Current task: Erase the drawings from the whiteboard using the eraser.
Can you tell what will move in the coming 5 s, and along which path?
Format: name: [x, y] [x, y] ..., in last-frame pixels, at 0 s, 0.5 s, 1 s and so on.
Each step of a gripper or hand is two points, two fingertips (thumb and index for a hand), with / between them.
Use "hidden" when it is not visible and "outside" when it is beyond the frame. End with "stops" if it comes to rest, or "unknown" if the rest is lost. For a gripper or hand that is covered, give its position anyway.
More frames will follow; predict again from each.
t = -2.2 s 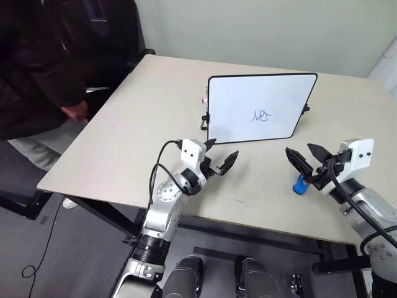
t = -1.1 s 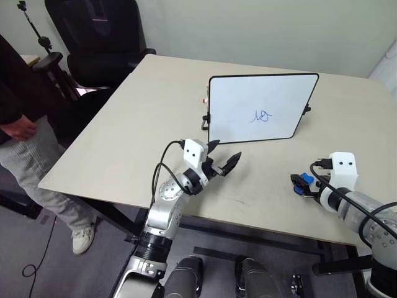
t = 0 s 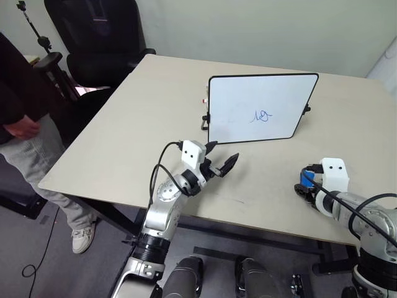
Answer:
blue whiteboard eraser: [306, 181] [288, 155] [265, 122] [253, 123] [247, 125] [255, 117] [255, 117] [262, 118] [278, 111] [248, 120] [257, 113]
left gripper: [218, 142]/[239, 153] [217, 141]/[239, 153] [216, 140]/[238, 151] [213, 139]/[235, 150] [209, 138]/[232, 149] stops
right gripper: [296, 186]/[311, 182] [280, 161]/[294, 156] [260, 129]/[272, 124] [247, 130]/[259, 125] [242, 131]/[253, 126] [248, 122]/[261, 120] [249, 122]/[261, 121] [255, 122]/[267, 122] [270, 115]/[282, 117] [241, 126]/[253, 125] [249, 118]/[262, 118]
human hand: [40, 125]/[38, 132] [45, 118]/[44, 125] [47, 115]/[45, 122] [40, 112]/[37, 120] [33, 105]/[29, 115] [32, 105]/[28, 115] [28, 110]/[24, 119] [26, 113]/[22, 122] [25, 114]/[21, 124] [16, 118]/[12, 127] [20, 117]/[16, 126]

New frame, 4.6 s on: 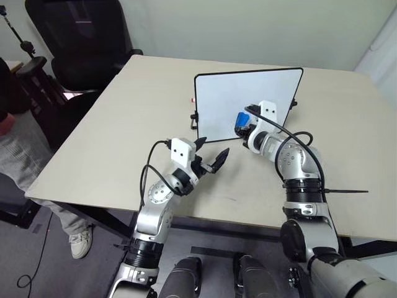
blue whiteboard eraser: [241, 122] [261, 110] [261, 116] [270, 116] [240, 131] [249, 122] [252, 120] [259, 122] [255, 125] [270, 134] [305, 147]
right gripper: [235, 128]/[247, 127] [253, 115]/[265, 116] [253, 120]/[265, 120] [262, 119]/[275, 120] [234, 135]/[246, 133] [243, 125]/[255, 125] [245, 124]/[257, 124] [251, 125]/[263, 126] [248, 127]/[260, 128] [263, 138]/[276, 137] [298, 152]/[311, 150]
human hand: [15, 119]/[11, 128] [21, 116]/[17, 125] [23, 116]/[19, 125] [24, 116]/[20, 125] [22, 115]/[19, 125] [25, 114]/[21, 124] [27, 117]/[23, 127] [28, 119]/[25, 129] [25, 121]/[24, 131] [25, 120]/[24, 130] [29, 117]/[27, 127]

